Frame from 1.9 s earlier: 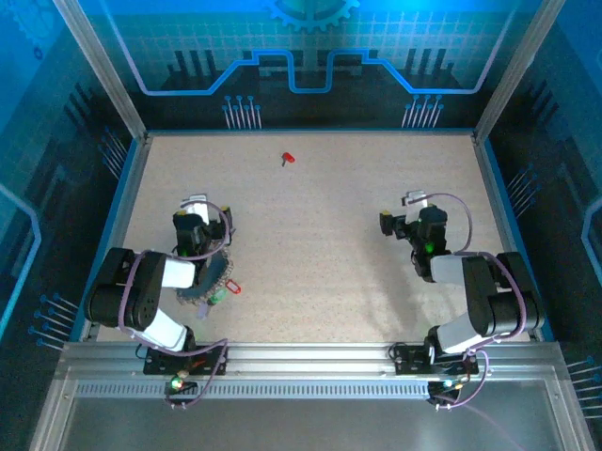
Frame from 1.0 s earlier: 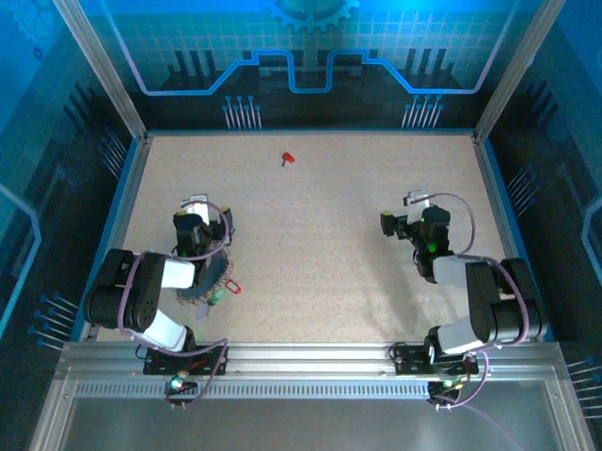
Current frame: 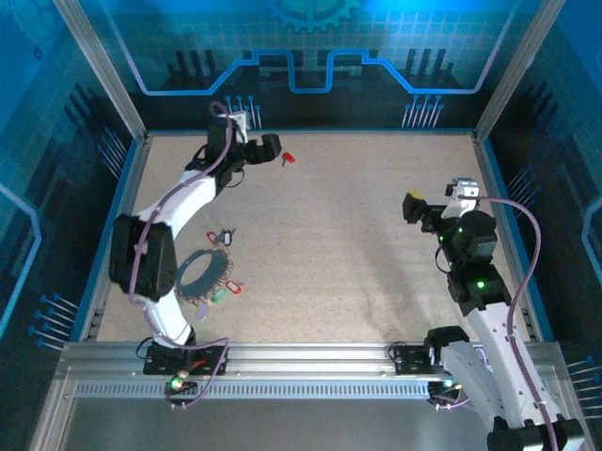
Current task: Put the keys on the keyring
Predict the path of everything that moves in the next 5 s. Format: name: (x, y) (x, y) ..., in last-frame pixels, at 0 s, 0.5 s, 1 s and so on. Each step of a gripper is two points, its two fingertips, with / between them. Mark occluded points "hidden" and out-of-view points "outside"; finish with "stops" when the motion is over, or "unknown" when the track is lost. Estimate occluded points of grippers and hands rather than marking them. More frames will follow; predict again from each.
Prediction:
key with red tag: (288, 159) hidden hidden hidden (288, 159) (288, 159) (288, 159) (288, 161) (290, 167) (291, 174) (310, 218)
robot's left gripper: (247, 147)/(275, 142) (264, 152)/(293, 149) (264, 161)/(291, 158) (261, 168)/(288, 165) (292, 144)/(317, 143) (284, 153)/(306, 145) (277, 157)/(298, 146) (288, 150)/(305, 138) (290, 155)/(306, 139) (288, 169)/(306, 152) (314, 219)/(337, 207)
robot's right gripper: (414, 191)/(452, 192) (416, 197)/(451, 206) (412, 200)/(445, 210) (400, 205)/(432, 213) (391, 207)/(423, 214) (392, 206)/(425, 211) (390, 207)/(422, 212) (389, 205)/(422, 211) (389, 206)/(421, 212) (389, 206)/(420, 213) (398, 202)/(431, 210)

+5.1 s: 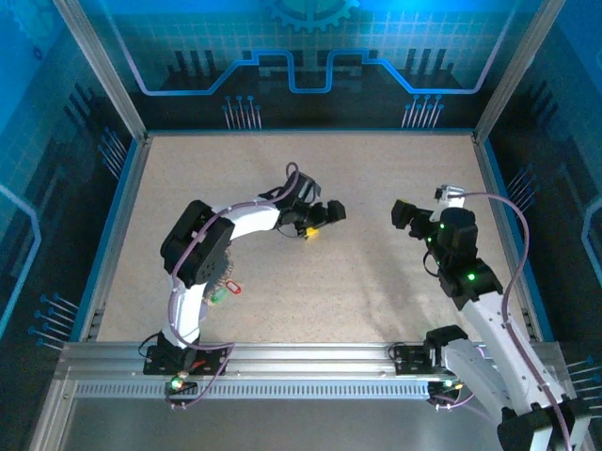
key with red tag: (315, 228) (309, 251) (309, 251) (309, 251) (312, 251) (322, 251) (331, 246) (347, 241) (357, 239) hidden (363, 295)
large metal keyring with tagged keys: (206, 274) (206, 274) (206, 274) (206, 274) (206, 274) (206, 274) (216, 265) (252, 256) (273, 260) stops
robot's left gripper: (318, 230)/(342, 220) (291, 236)/(321, 232) (200, 237)/(230, 223) (182, 248)/(216, 237) (184, 248)/(217, 236) (201, 272)/(228, 254) (214, 263)/(241, 247) (259, 256)/(287, 249) (267, 240)/(297, 243) (232, 212)/(266, 220) (229, 212)/(262, 221)
robot's right gripper: (402, 201)/(436, 208) (379, 212)/(402, 213) (311, 239)/(320, 236) (303, 245)/(311, 243) (309, 246)/(311, 245) (325, 246)/(325, 246) (332, 235)/(332, 235) (349, 228)/(350, 227) (360, 229)/(360, 229) (369, 257)/(369, 257) (373, 286)/(373, 286)

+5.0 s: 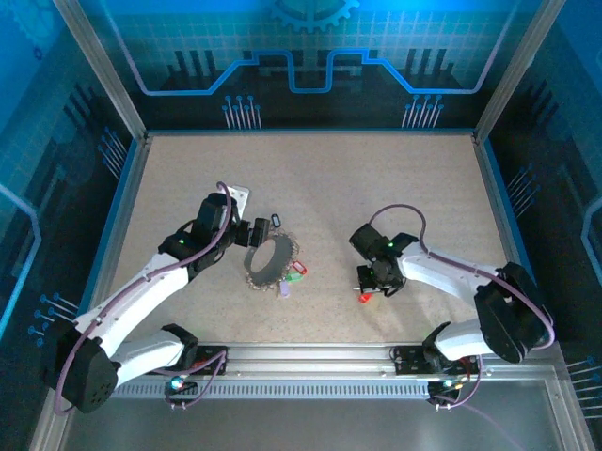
key with red tag: (363, 295) (367, 287) stops
robot's left gripper: (229, 212)/(262, 221) (231, 215)/(264, 224) (241, 222)/(272, 232) (228, 215)/(258, 212) (224, 215)/(255, 213) (220, 213)/(252, 211) (216, 210)/(249, 210) (217, 210)/(249, 211) (214, 210)/(247, 211) (197, 211)/(228, 204) (187, 213)/(215, 200)
robot's right gripper: (373, 286)/(373, 286) (371, 276)/(371, 276) (371, 268)/(377, 268) (335, 246)/(345, 242) (297, 236)/(303, 229) (301, 246)/(306, 240) (297, 258)/(302, 249) (294, 275)/(300, 262) (294, 270)/(299, 260) (255, 281)/(253, 268) (252, 276)/(247, 265)

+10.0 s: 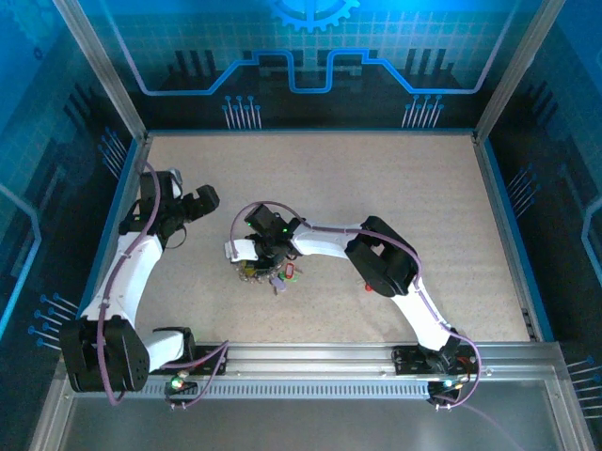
large metal keyring with tagged keys: (262, 255) (262, 255) (262, 255) (262, 255) (262, 255) (263, 255) (270, 253) (283, 252) (281, 255) stops
robot's left gripper: (182, 211)/(211, 197) (182, 211)/(211, 197) (182, 211)/(211, 197) (174, 213)/(203, 196) (172, 225)/(196, 204) (179, 236)/(202, 214) (192, 225)/(214, 213) (235, 224)/(249, 234) (260, 237)/(266, 251) (260, 232)/(266, 250) (263, 233)/(269, 247)
robot's right gripper: (245, 263)/(244, 261) (244, 263)/(243, 261) (241, 261)/(241, 258) (241, 264)/(240, 260) (244, 268)/(243, 263) (242, 266)/(242, 266) (252, 256)/(252, 255) (270, 247)/(270, 247) (275, 240)/(275, 240) (278, 240)/(278, 240) (279, 236)/(279, 236)

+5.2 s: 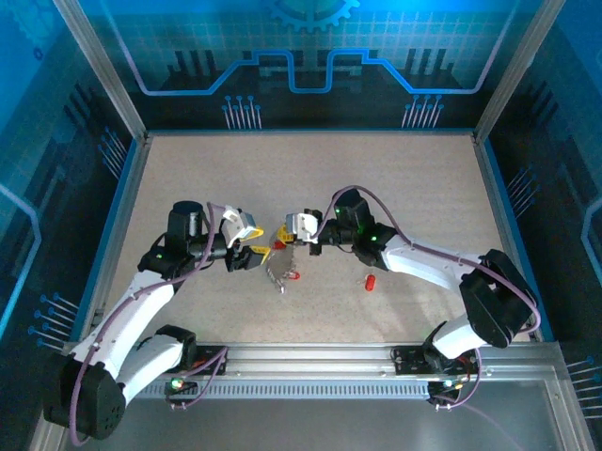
large metal keyring with tagged keys: (281, 259) (277, 269) (274, 276) (274, 276) (274, 276) (274, 276) (274, 276) (276, 275) (282, 258) (286, 241) (285, 238)
robot's left gripper: (263, 233)/(270, 250) (241, 220)/(256, 233) (174, 233)/(195, 217) (176, 237)/(195, 219) (177, 236)/(195, 218) (177, 237)/(194, 219) (176, 236)/(194, 218) (179, 225)/(195, 210) (223, 194)/(238, 201) (264, 221)/(271, 244) (275, 222)/(279, 237)
robot's right gripper: (279, 234)/(279, 234) (280, 238)/(280, 237) (258, 271)/(255, 260) (256, 286)/(252, 275) (253, 289)/(251, 282) (251, 286)/(250, 283) (251, 285)/(251, 285) (256, 283)/(256, 283) (273, 243)/(273, 243) (284, 225)/(284, 224) (285, 224)/(285, 224)

